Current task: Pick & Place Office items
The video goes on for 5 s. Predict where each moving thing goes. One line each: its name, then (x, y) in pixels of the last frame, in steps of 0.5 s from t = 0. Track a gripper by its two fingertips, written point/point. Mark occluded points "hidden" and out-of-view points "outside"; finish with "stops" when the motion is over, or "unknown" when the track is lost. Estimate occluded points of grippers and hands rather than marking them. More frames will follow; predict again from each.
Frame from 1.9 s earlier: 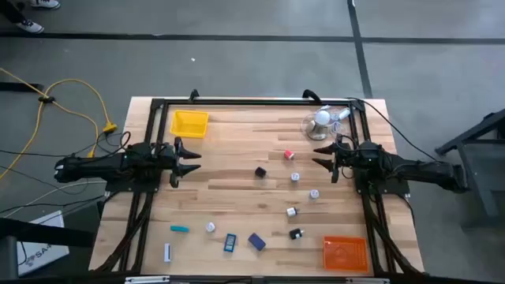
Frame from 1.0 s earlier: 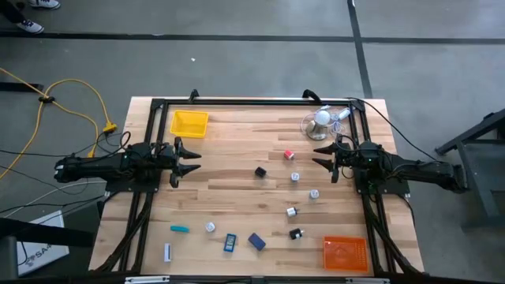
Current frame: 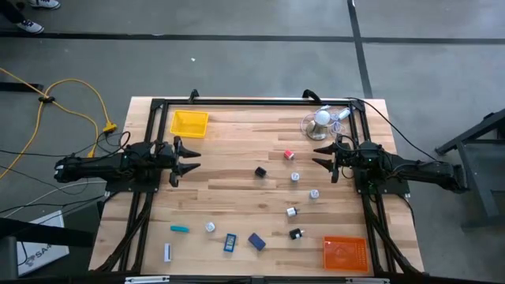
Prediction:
robot's left gripper: (201, 156)/(200, 165) (200, 149)/(201, 157) (208, 152)/(208, 161) (205, 165)/(206, 175) (199, 175)/(200, 185) (191, 194)/(191, 204) (184, 213)/(183, 223) (184, 221)/(183, 231) (186, 226)/(185, 236) stops

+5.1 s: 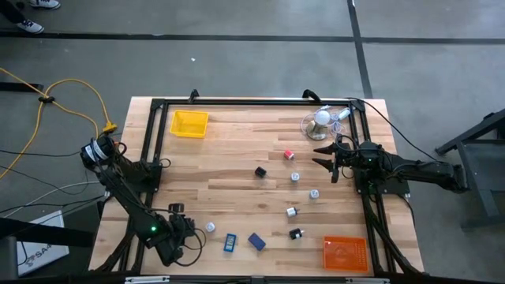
robot's left gripper: (188, 226)/(188, 236) (188, 227)/(188, 235) (187, 227)/(187, 234) (187, 227)/(187, 234) (187, 227)/(187, 234) (187, 229)/(187, 232) (187, 229)/(187, 232) (187, 228)/(187, 231) (190, 210)/(190, 213) (198, 179)/(199, 182) (198, 151)/(199, 153)

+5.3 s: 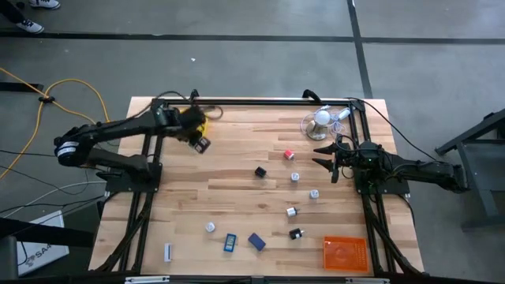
robot's left gripper: (197, 133)/(199, 134) (186, 112)/(189, 113) (182, 115)/(185, 116) (180, 117)/(183, 118) (181, 120)/(183, 120) (179, 120)/(184, 121) (180, 119)/(184, 120) (180, 113)/(185, 114) (195, 124)/(199, 126) (204, 139)/(208, 142) (203, 159)/(207, 163)

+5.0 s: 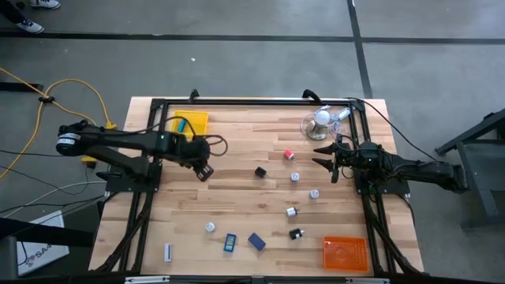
robot's left gripper: (203, 159)/(207, 163) (191, 180)/(195, 183) (181, 200)/(186, 202) (179, 216)/(183, 218) (178, 230)/(183, 233) (173, 245)/(179, 246) (169, 254)/(175, 254) (166, 253)/(172, 253) (164, 250)/(171, 250) stops

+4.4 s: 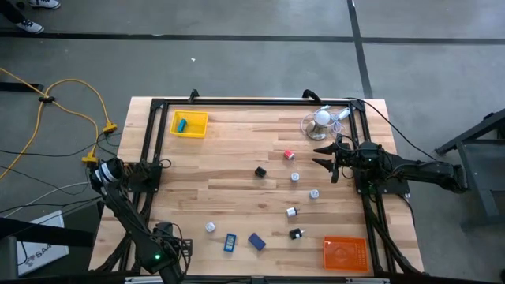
robot's left gripper: (165, 249)/(171, 248) (165, 248)/(171, 247) (167, 247)/(173, 247) (165, 246)/(175, 248) (165, 249)/(175, 251) (166, 249)/(175, 251) (167, 249)/(174, 251) (167, 249)/(175, 251) (171, 245)/(178, 247) (179, 230)/(186, 232) (200, 197)/(206, 201)

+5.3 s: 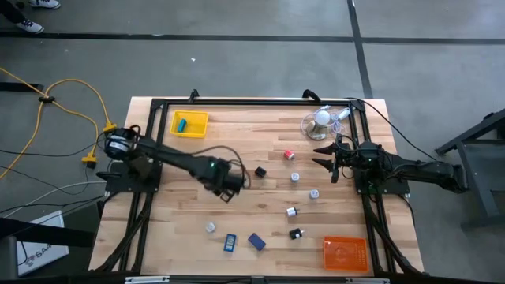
small white stapler: hidden (214, 155) (203, 131) (195, 122) (188, 117) (192, 123) (193, 126) stops
robot's left gripper: (212, 181)/(217, 185) (213, 148)/(219, 152) (201, 126)/(208, 128) (190, 114)/(197, 116) (184, 114)/(191, 114) (189, 120)/(195, 120) (190, 123)/(196, 123) stops

